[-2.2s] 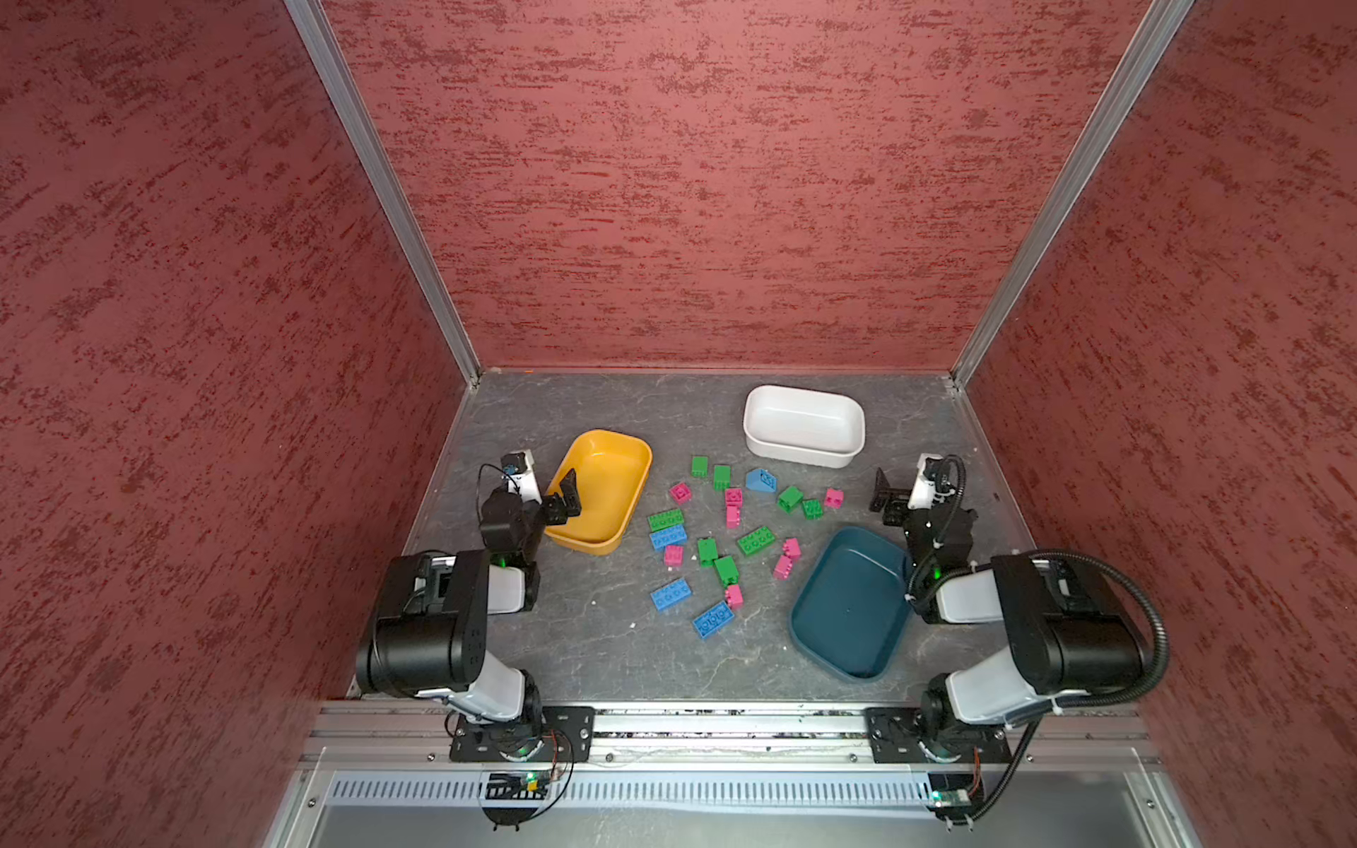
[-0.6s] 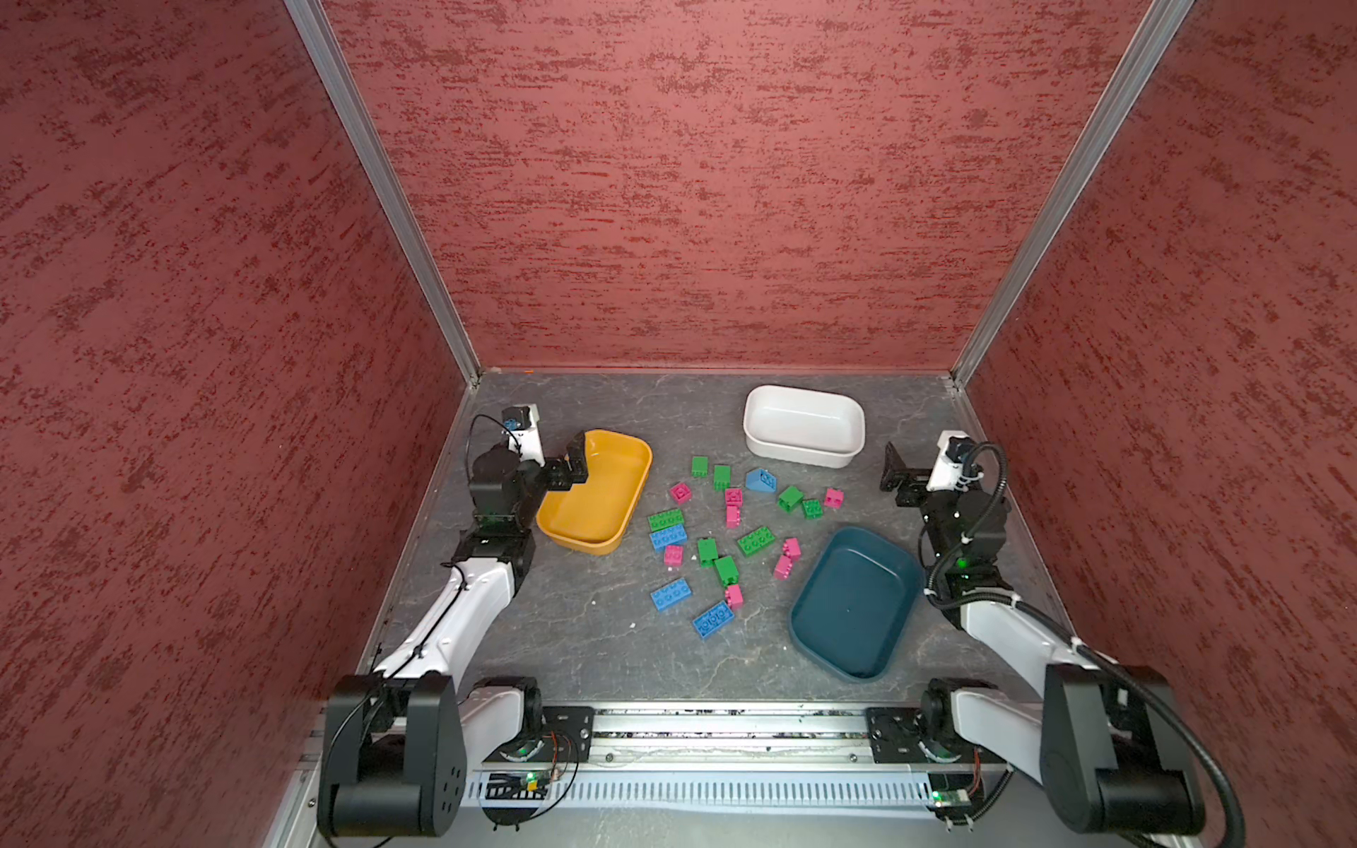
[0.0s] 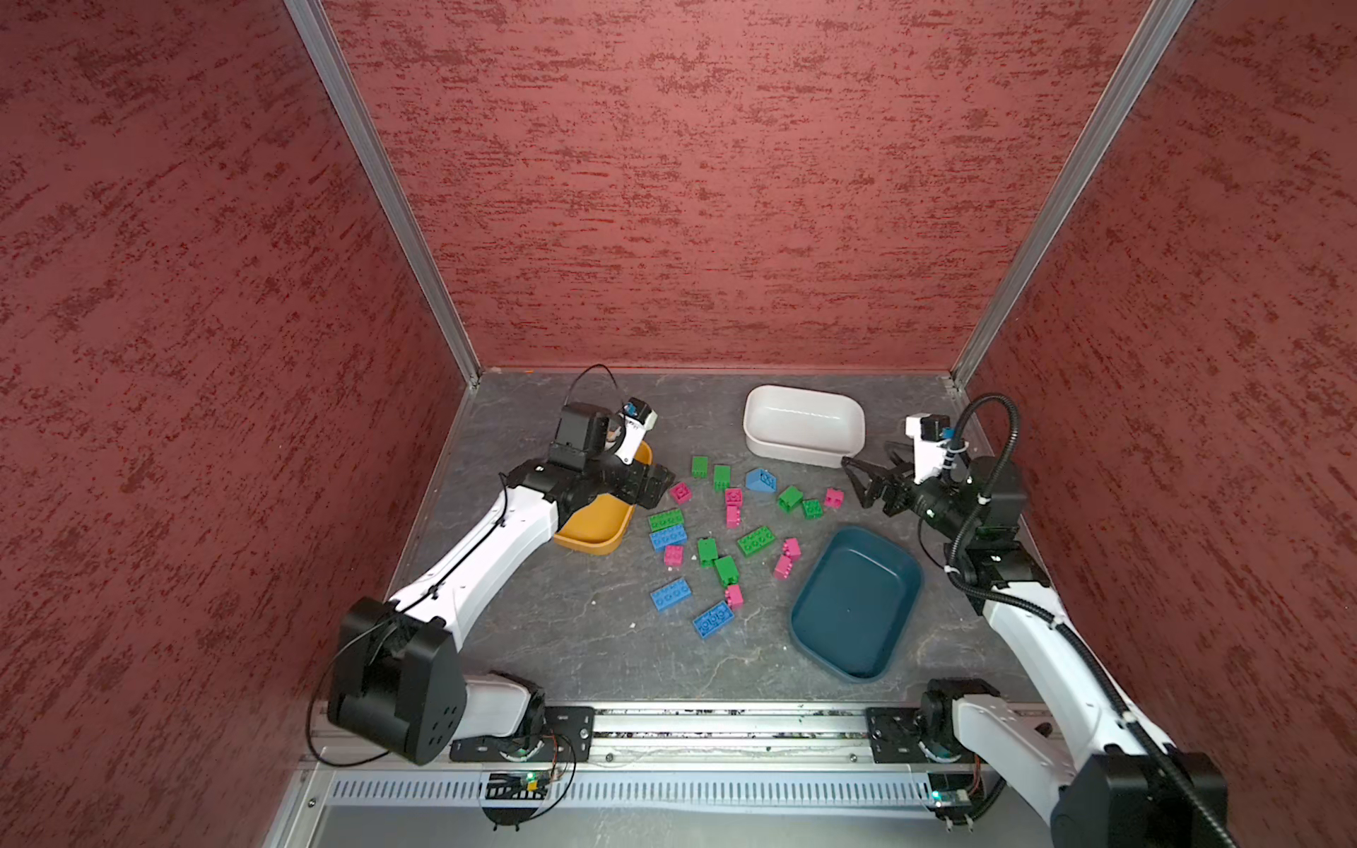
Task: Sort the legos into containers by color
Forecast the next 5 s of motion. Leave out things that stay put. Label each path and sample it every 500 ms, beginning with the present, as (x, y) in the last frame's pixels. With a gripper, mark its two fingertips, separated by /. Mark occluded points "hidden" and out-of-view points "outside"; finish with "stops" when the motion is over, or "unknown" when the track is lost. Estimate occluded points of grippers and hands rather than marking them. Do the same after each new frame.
robot's left gripper: (630, 457)/(673, 479) (667, 466)/(696, 493) (670, 474)/(692, 498) (675, 485)/(688, 500) (678, 482)/(688, 492) (614, 442)/(628, 446) (591, 458)/(611, 460) (615, 443)/(646, 449) (666, 479)/(689, 495) (668, 489)/(689, 508) (666, 499)/(686, 518)
robot's right gripper: (842, 460)/(881, 446) (811, 497)/(845, 479) (810, 502)/(846, 484) (810, 505)/(846, 487) (809, 505)/(845, 487) (787, 516)/(818, 495) stops

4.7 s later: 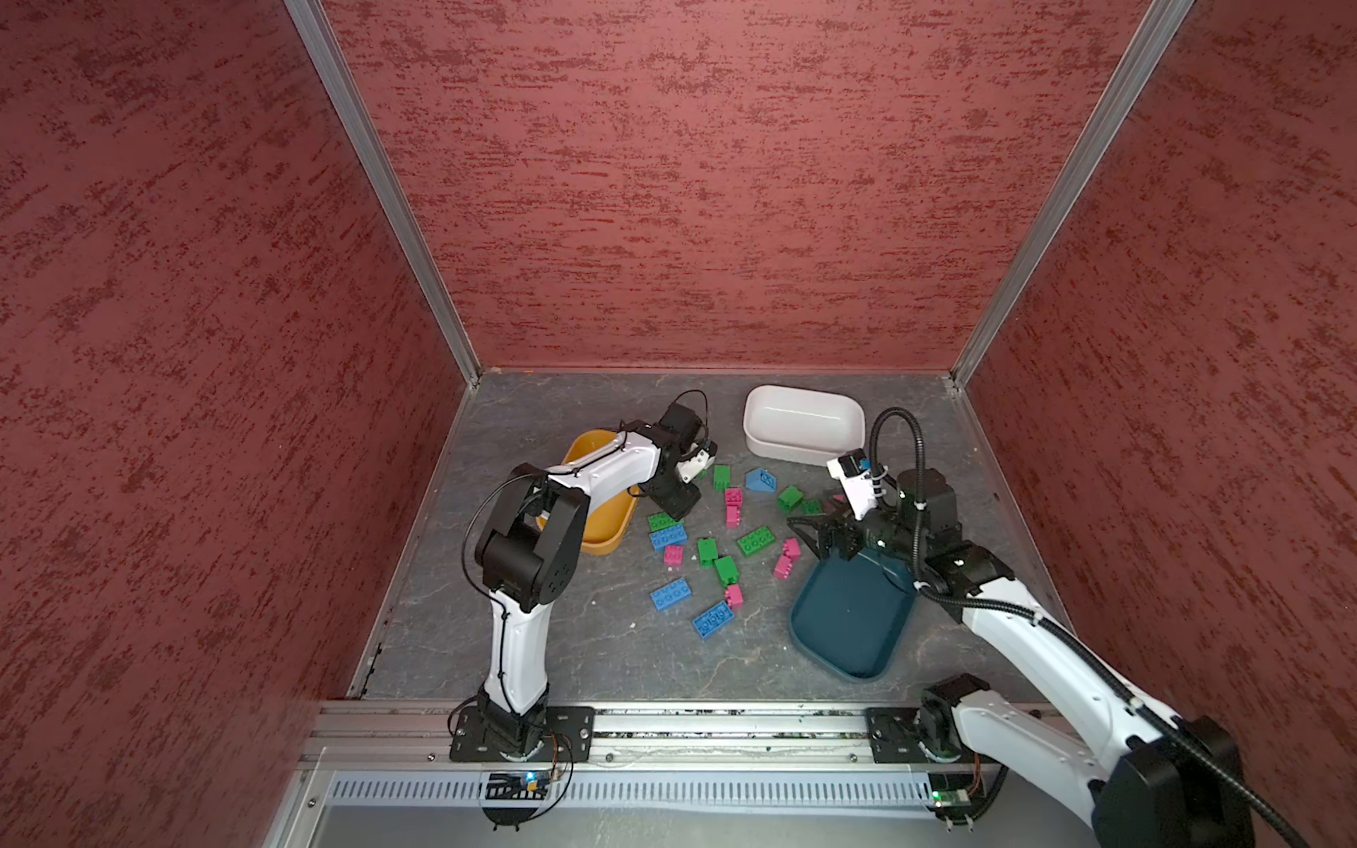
long green brick: (666, 519) (666, 519) (665, 520) (664, 521) (669, 509) hidden hidden (770, 435) stops
robot's left gripper: (666, 494)/(687, 514) (666, 501)/(686, 521) (663, 505)/(683, 526) (658, 512)/(674, 529) (665, 511)/(675, 521) (711, 450)/(723, 458) (754, 417)/(767, 422) (764, 401)/(787, 408) (723, 435)/(749, 452) (650, 523)/(673, 547) (647, 535)/(664, 557)
robot's right gripper: (787, 522)/(821, 497) (787, 523)/(821, 498) (788, 524)/(821, 499) (788, 524)/(821, 499) (788, 523)/(822, 498) (798, 511)/(837, 492) (816, 484)/(861, 470) (817, 484)/(862, 471) (801, 499)/(838, 480) (790, 510)/(824, 487) (793, 516)/(826, 492)

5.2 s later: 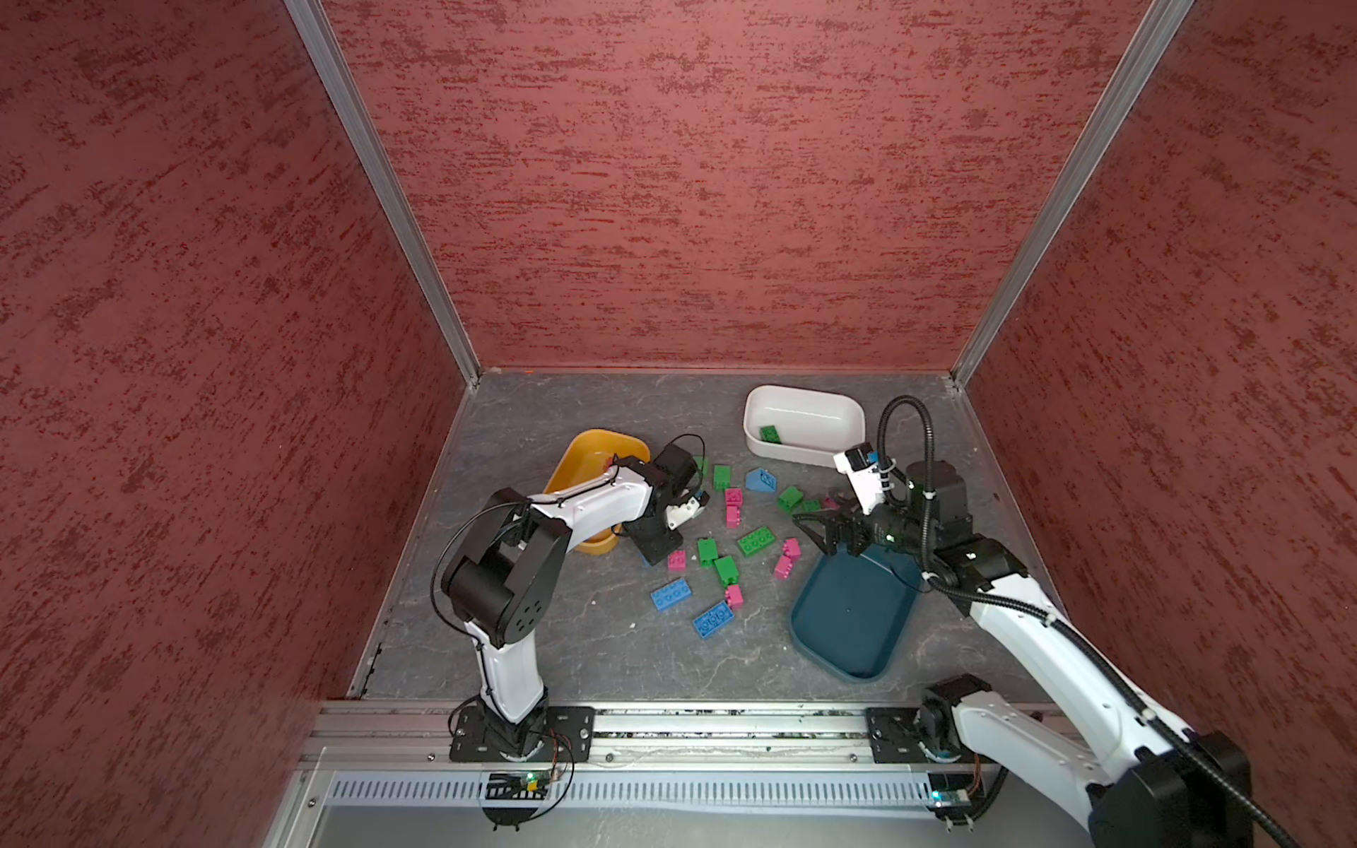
long blue brick: hidden hidden (774, 507) (838, 577) (823, 602) stops
robot's left gripper: (647, 538)/(661, 558) (658, 537)/(668, 549) (757, 512)/(770, 522) (825, 574)/(840, 583) (788, 550)/(819, 566) (679, 536)/(707, 559) (676, 539)/(690, 568) (675, 541)/(684, 570) (675, 550)/(678, 565) (668, 506)/(675, 521) (584, 467)/(597, 476)
robot's right gripper: (793, 519)/(826, 495) (798, 517)/(835, 495) (831, 499)/(874, 491) (854, 499)/(898, 499) (845, 501)/(885, 500) (824, 507)/(858, 501) (810, 514)/(843, 505) (807, 516)/(840, 506) (807, 516)/(840, 505) (805, 510)/(837, 499) (790, 512)/(819, 499)

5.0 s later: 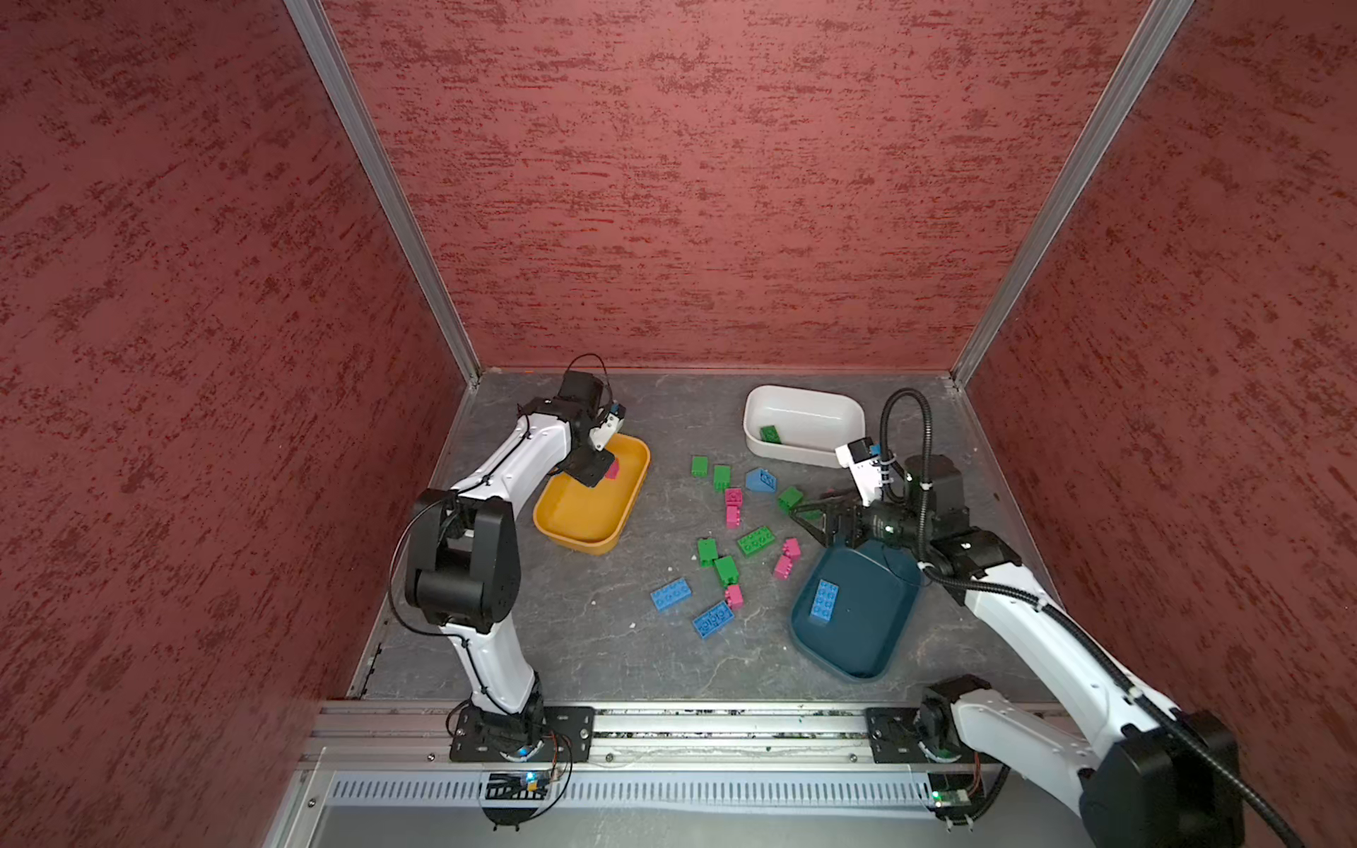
long blue brick: (670, 594) (670, 594) (670, 594) (670, 594) hidden hidden hidden (798, 540) (835, 565) (851, 568) (852, 568)
robot's left gripper: (582, 467)/(595, 475) (578, 445)/(604, 456) (602, 457)/(635, 470) (650, 554)/(678, 580) (655, 578)/(674, 607) (664, 585)/(673, 599) (717, 522)/(730, 531) (807, 553)/(821, 559) (834, 549)/(855, 554) (790, 536)/(822, 548) (704, 590)/(735, 615)
robot's right gripper: (790, 512)/(819, 499) (787, 513)/(817, 501) (784, 516)/(814, 502) (785, 523)/(814, 508) (792, 532)/(823, 518) (797, 534)/(831, 519) (819, 527)/(860, 519) (855, 503)/(898, 507) (858, 501)/(899, 508) (850, 500)/(887, 505) (818, 520)/(852, 520)

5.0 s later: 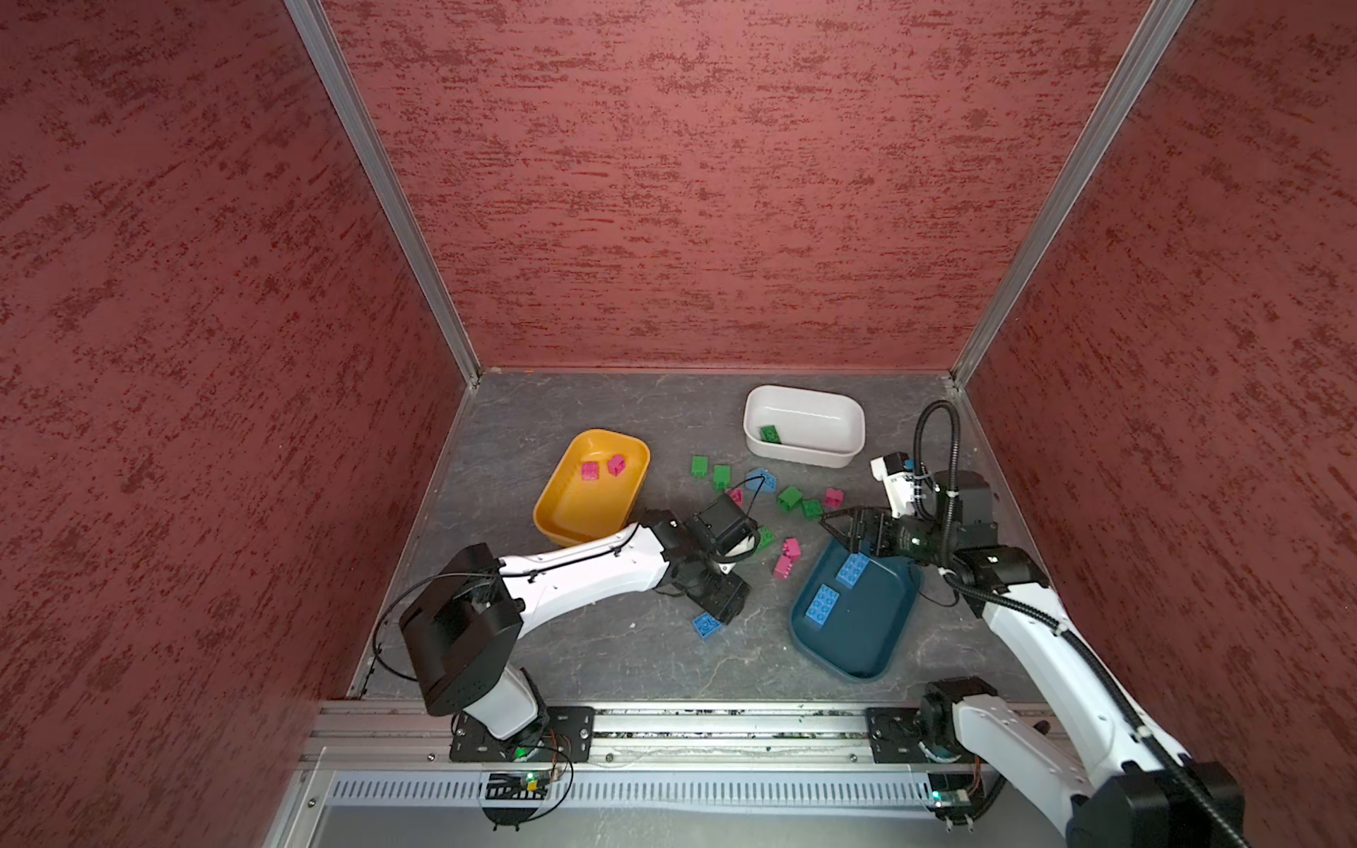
long blue brick: (712, 619) hidden hidden (798, 569) (839, 600) (862, 616) stops
robot's left gripper: (707, 587)/(739, 611) (701, 611)/(725, 638) (714, 605)/(726, 617) (802, 551)/(816, 559) (832, 594)/(850, 602) (820, 570)/(849, 580) (727, 495)/(759, 502) (691, 457)/(720, 458) (687, 457)/(713, 460) stops
robot's right gripper: (820, 519)/(853, 518) (815, 523)/(849, 522) (822, 524)/(860, 524) (854, 507)/(897, 514) (864, 503)/(908, 513) (860, 503)/(903, 512) (850, 501)/(887, 508) (838, 501)/(874, 505) stops

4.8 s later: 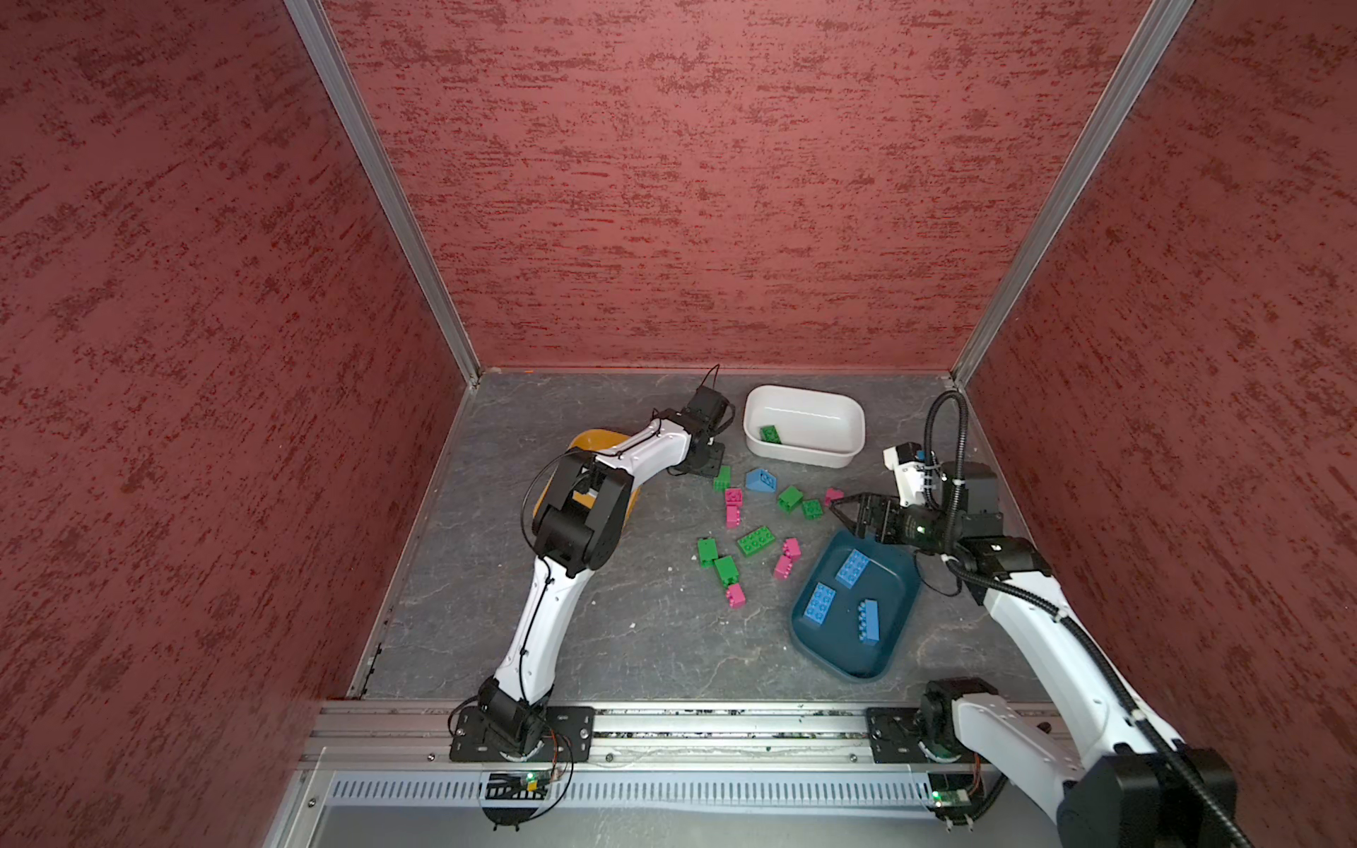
robot's left gripper: (693, 462)/(709, 466) (702, 453)/(716, 457) (753, 405)/(766, 407) (759, 406)/(784, 410) (727, 424)/(758, 429) (710, 463)/(740, 468) (707, 473)/(730, 477) (712, 476)/(726, 478) (746, 421)/(761, 423) (772, 412)/(786, 415) (757, 395)/(784, 399)

